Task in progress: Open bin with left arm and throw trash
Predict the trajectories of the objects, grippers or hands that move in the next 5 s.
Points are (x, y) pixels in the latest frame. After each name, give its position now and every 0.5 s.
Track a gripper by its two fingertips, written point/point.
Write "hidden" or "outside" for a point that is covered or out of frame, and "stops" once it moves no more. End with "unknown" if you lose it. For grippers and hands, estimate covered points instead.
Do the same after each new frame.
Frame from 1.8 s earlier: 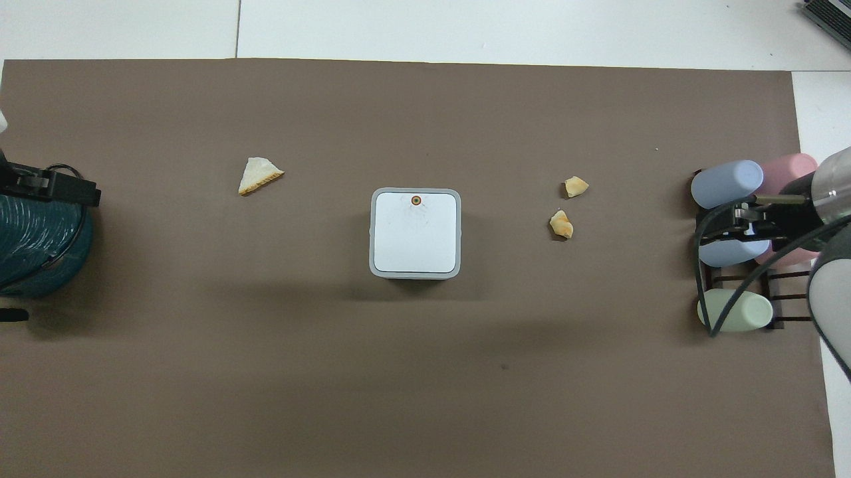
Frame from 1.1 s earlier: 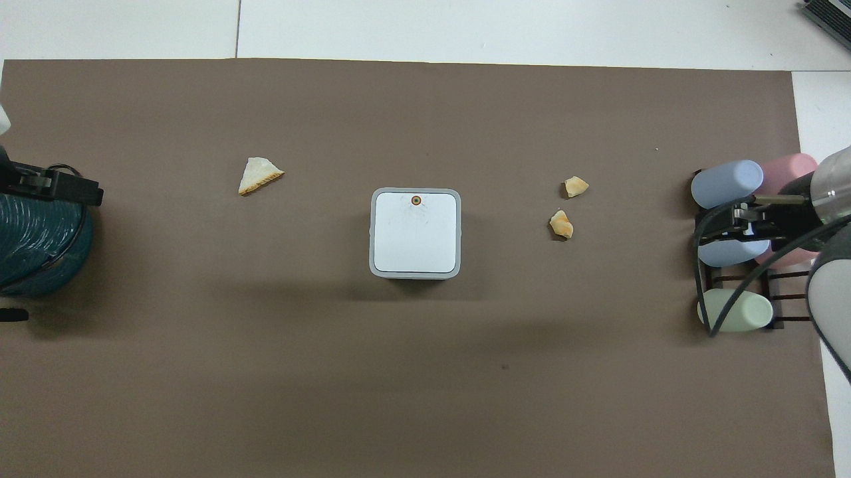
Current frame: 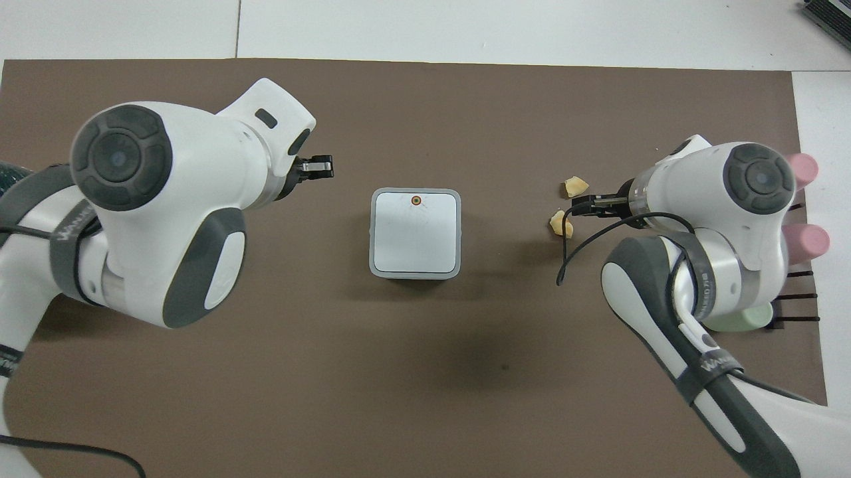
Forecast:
white bin lid: (415, 232) (415, 232) (415, 232) (415, 232) (415, 249) (415, 259) stops
triangular bread slice: hidden hidden (259, 175) (259, 175) hidden (259, 175) (259, 175) (259, 175) (259, 175) (265, 173) (268, 159)
small golden bread chunk: (561, 224) (561, 224) (561, 224) (563, 218) (574, 183) (561, 166) (480, 184) (427, 208) (409, 241) (399, 264) (398, 267)
robot's left gripper: (309, 169)/(308, 169) (372, 173)/(371, 173) (401, 196)/(400, 196) (407, 199)/(406, 200) (375, 186)/(375, 186) (268, 149)/(267, 149) (244, 155)/(218, 152) (263, 175)/(218, 162) (279, 185)/(237, 172) (271, 181)/(254, 175) (266, 164)/(257, 162)
robot's right gripper: (632, 208)/(582, 209) (608, 217)/(562, 219) (582, 231)/(554, 233) (567, 230)/(565, 231) (576, 194)/(574, 194) (589, 171)/(587, 171) (472, 198)/(470, 198) (422, 225)/(420, 225) (419, 237)/(411, 235) (451, 231)/(408, 221) (540, 194)/(493, 188)

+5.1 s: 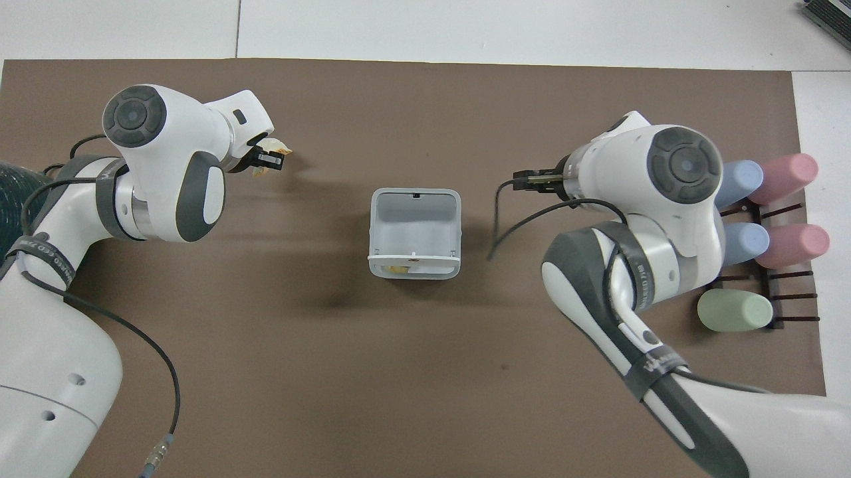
triangular bread slice: (269, 155) (310, 146) hidden hidden (398, 232) stops
small pale bread chunk: hidden hidden (576, 186) hidden hidden (556, 170) (475, 179) (419, 215) (440, 215) stops
robot's left gripper: (269, 159)/(261, 157) (322, 151)/(314, 150) (421, 210)/(412, 208) (402, 239)/(391, 237) (417, 227)/(365, 221) (287, 180)/(226, 186) (82, 174)/(13, 181) (75, 174)/(2, 178) (86, 170)/(19, 167) (91, 171)/(24, 167) (93, 172)/(27, 169)
robot's right gripper: (572, 183)/(525, 183) (596, 180)/(554, 189) (595, 182)/(567, 190) (578, 177)/(566, 181) (576, 189)/(572, 190) (559, 164)/(556, 164) (482, 164)/(478, 164) (436, 202)/(415, 200) (462, 197)/(408, 191) (591, 174)/(532, 157) (722, 191)/(654, 183)

